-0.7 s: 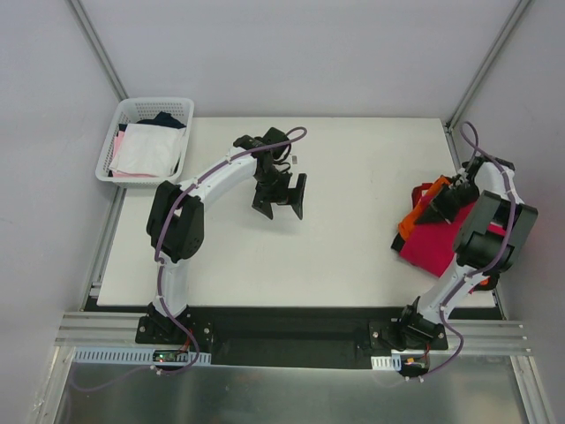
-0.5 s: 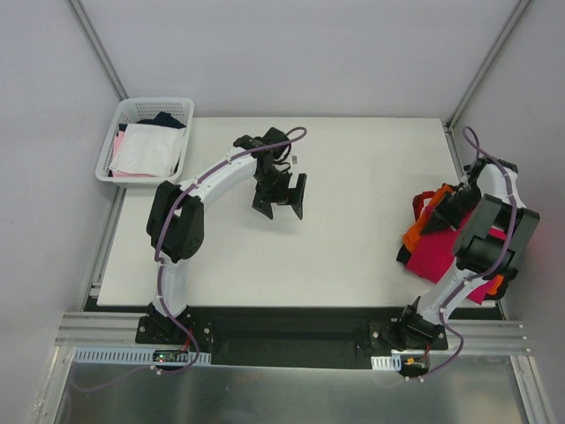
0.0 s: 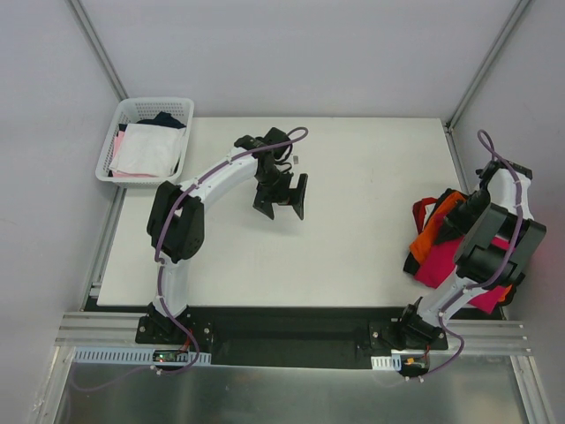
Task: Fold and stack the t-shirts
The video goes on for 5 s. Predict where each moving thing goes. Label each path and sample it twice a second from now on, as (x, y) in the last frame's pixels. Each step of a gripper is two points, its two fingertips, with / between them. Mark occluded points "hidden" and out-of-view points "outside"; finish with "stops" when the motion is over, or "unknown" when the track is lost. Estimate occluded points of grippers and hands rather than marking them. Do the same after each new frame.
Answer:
stack of folded t-shirts (magenta, orange, black): (464, 251) (464, 251) (464, 251) (464, 251) (464, 251) (464, 251) (462, 247) (456, 239) (453, 235) stops
robot's right gripper: (436, 244)/(436, 244) (429, 235)/(429, 235) (427, 214)/(428, 216) (462, 194)/(462, 194) (475, 231)/(475, 231) (467, 250)/(467, 250) (457, 251)/(457, 251) (435, 240)/(435, 240) (432, 238)/(432, 238) (432, 212)/(443, 217) (413, 199)/(413, 199)

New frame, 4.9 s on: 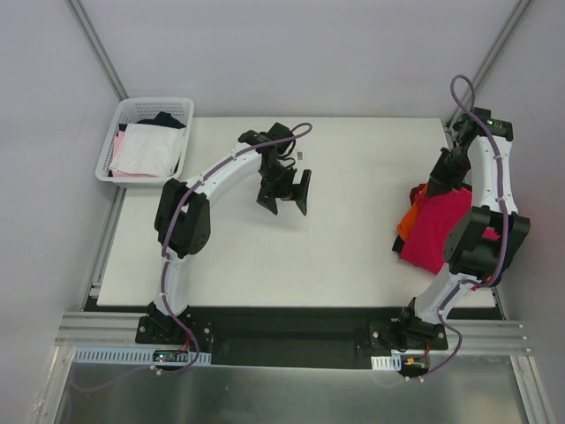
stack of folded t-shirts (magenta, orange, black): (453, 232) (454, 232) (455, 232) (456, 231) (456, 231) (460, 235) (466, 238) stops
robot's left gripper: (278, 212)/(306, 213) (277, 214)/(305, 215) (272, 216)/(301, 218) (272, 216)/(300, 217) (268, 222)/(297, 223) (267, 220)/(296, 221) (268, 219)/(296, 220) (268, 217)/(297, 217) (234, 171)/(264, 165) (161, 158)/(184, 134) (145, 144)/(166, 117)
robot's right gripper: (426, 195)/(428, 196) (369, 215)/(369, 215) (392, 258)/(392, 258) (396, 267)/(396, 267) (375, 244)/(375, 244) (378, 262)/(378, 262) (390, 277)/(390, 277) (378, 250)/(378, 250) (353, 191)/(353, 191) (350, 187)/(350, 187) (350, 157)/(350, 157)

